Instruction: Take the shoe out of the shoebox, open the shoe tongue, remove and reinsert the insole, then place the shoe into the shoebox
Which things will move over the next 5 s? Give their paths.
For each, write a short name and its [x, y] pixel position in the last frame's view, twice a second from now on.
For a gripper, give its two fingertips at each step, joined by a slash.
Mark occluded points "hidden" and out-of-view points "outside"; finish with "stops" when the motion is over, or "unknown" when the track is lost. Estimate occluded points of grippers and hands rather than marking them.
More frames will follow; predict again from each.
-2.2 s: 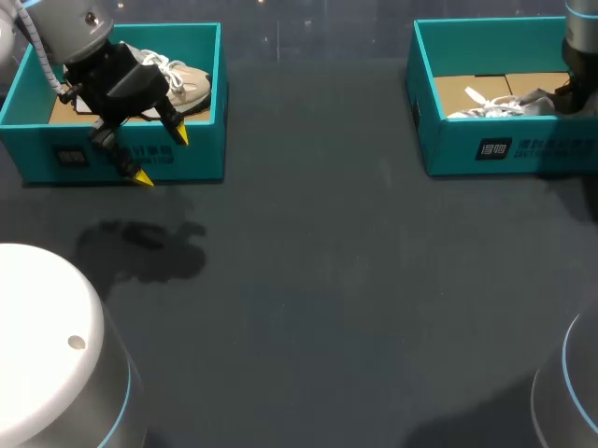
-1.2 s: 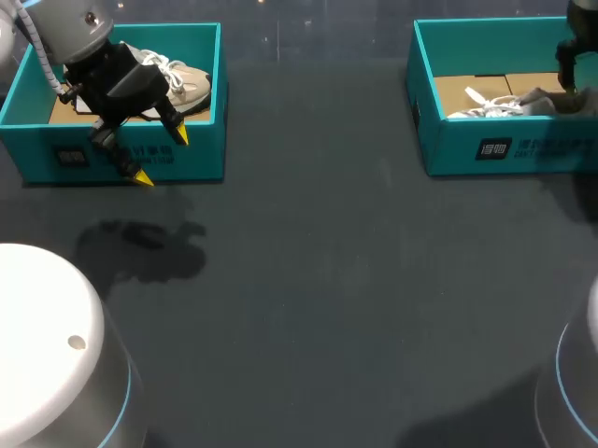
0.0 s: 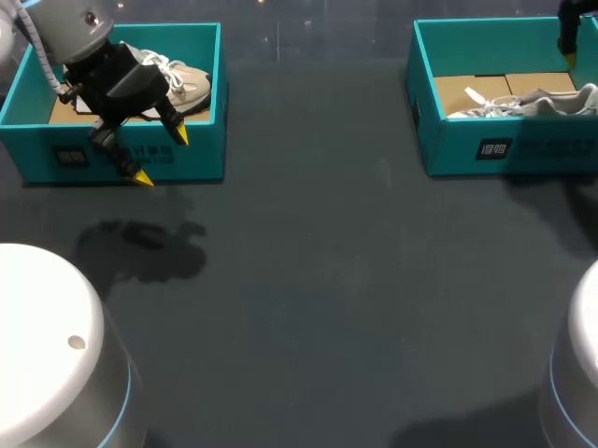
robot's left gripper: [180, 147]/[150, 184] [181, 147]/[149, 184] [134, 98]/[87, 123] [132, 97]/[79, 110] [101, 77]/[48, 78] [90, 66]/[40, 61] [82, 61]/[37, 53] [80, 52]/[34, 42] [82, 51]/[38, 41] [84, 51]/[41, 41] [88, 53]/[46, 47]

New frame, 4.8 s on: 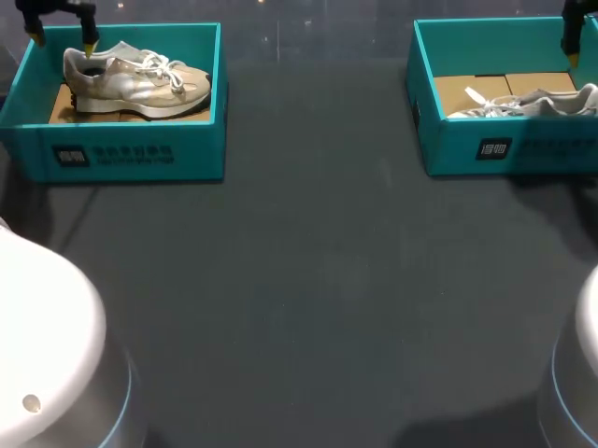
beige sneaker with white laces: [137, 83] [137, 83] [137, 83] [137, 83] [137, 83] [137, 83] [136, 84] [132, 84] [128, 69] [121, 48] [111, 21]
robot's left gripper: [86, 55]/[43, 47] [86, 57]/[46, 51] [85, 66]/[48, 61] [87, 74]/[52, 68] [85, 81]/[54, 76] [82, 84]/[58, 80] [72, 85]/[64, 83] [68, 83]/[61, 82] [66, 76]/[58, 75] [55, 53]/[47, 53] [39, 19]/[30, 18]

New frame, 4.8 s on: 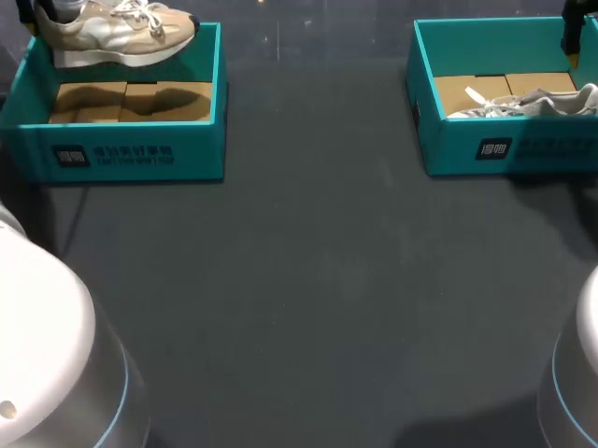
beige sneaker with white laces: [114, 30] [107, 7] [122, 4] [147, 34] [181, 74] [216, 116] [247, 153] [259, 171] [294, 196] [311, 227] [327, 258]
robot's left gripper: [45, 34]/[37, 33] [29, 3]/[20, 2] outside [63, 28]/[52, 25] [59, 43]/[48, 40] [120, 101]/[108, 97] [148, 122]/[137, 117] [167, 148]/[157, 144] [205, 167]/[195, 163] [225, 212]/[216, 208] [241, 219]/[232, 215]

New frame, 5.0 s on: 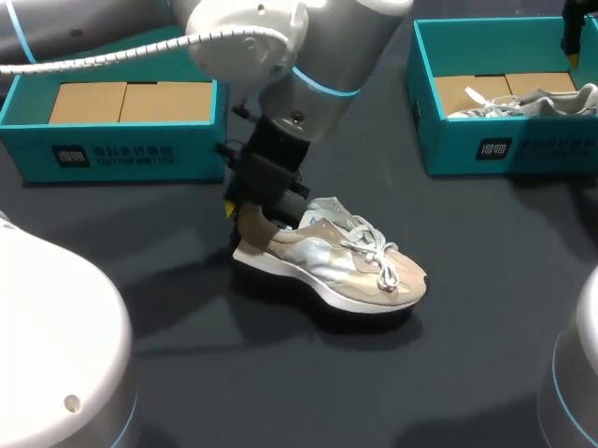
beige sneaker with white laces: [327, 258] [349, 270] [353, 274] [352, 278] [350, 284] [351, 288] stops
robot's left gripper: [241, 219]/[232, 215] [263, 244]/[254, 242] [263, 256]/[254, 254] [263, 258]/[254, 256] [260, 265]/[251, 263] [263, 268]/[255, 266] [267, 267]/[258, 265] [268, 270]/[259, 267] [272, 273]/[257, 268] [297, 267]/[248, 256] [298, 239]/[241, 240]

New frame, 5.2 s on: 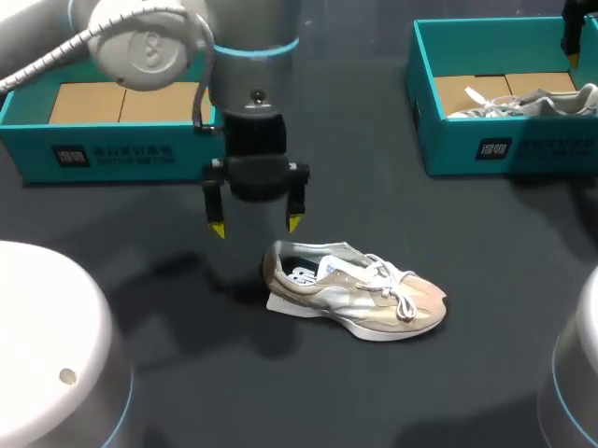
robot's left gripper: [284, 229]/[225, 236] [268, 219]/[210, 231] [243, 208]/[191, 235] [239, 202]/[193, 232] [231, 219]/[200, 255] [227, 220]/[204, 257] [209, 236]/[190, 273] [209, 251]/[191, 289] [209, 249]/[191, 287] [200, 252]/[190, 291] [202, 259]/[193, 299]

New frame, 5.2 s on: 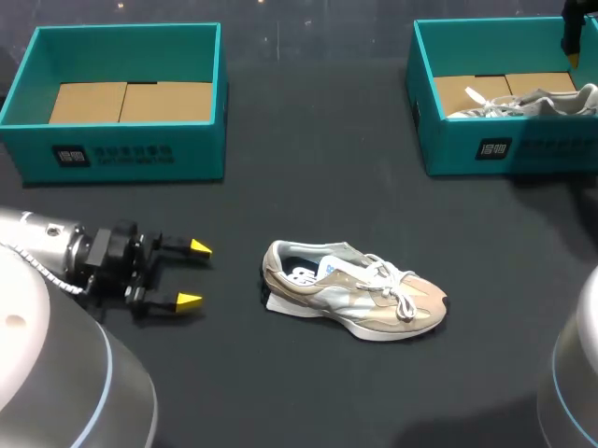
robot's left gripper: [210, 259]/[201, 300] [233, 250]/[221, 290] [253, 249]/[239, 289] [268, 251]/[254, 290] [280, 257]/[266, 296] [286, 260]/[274, 299] [294, 262]/[283, 301] [301, 264]/[289, 303] [306, 263]/[295, 303] [305, 266]/[296, 302] [298, 268]/[295, 305]

